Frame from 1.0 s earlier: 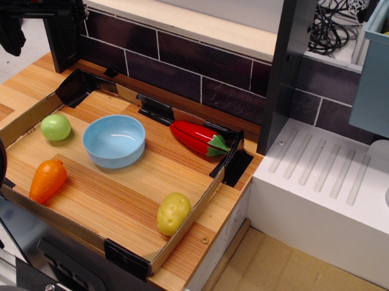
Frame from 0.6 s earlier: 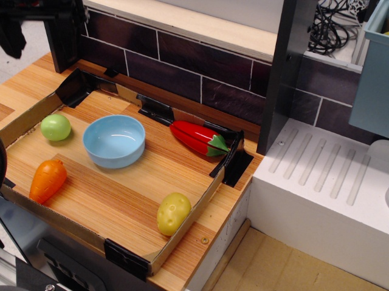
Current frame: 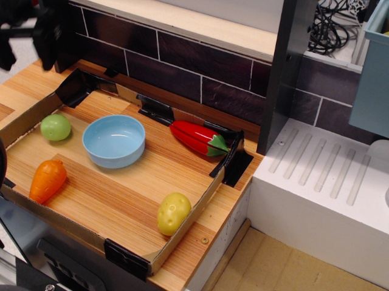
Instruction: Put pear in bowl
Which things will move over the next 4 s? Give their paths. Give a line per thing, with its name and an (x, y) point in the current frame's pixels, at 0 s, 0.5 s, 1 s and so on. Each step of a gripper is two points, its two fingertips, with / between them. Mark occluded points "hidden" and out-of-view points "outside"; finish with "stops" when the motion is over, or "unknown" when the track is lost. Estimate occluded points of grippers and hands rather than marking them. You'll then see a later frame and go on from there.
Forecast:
green toy pear: (56, 127) (56, 127) (56, 127) (57, 127) (60, 127) (59, 81) (80, 77) (99, 112) (109, 148)
black robot gripper: (7, 69)/(47, 68) (10, 93)/(50, 91) (25, 110)/(64, 109) (36, 127)/(74, 126) (44, 130)/(76, 129) (41, 87)/(74, 82) (61, 84)/(97, 75) (72, 102)/(114, 92) (71, 106)/(119, 96)

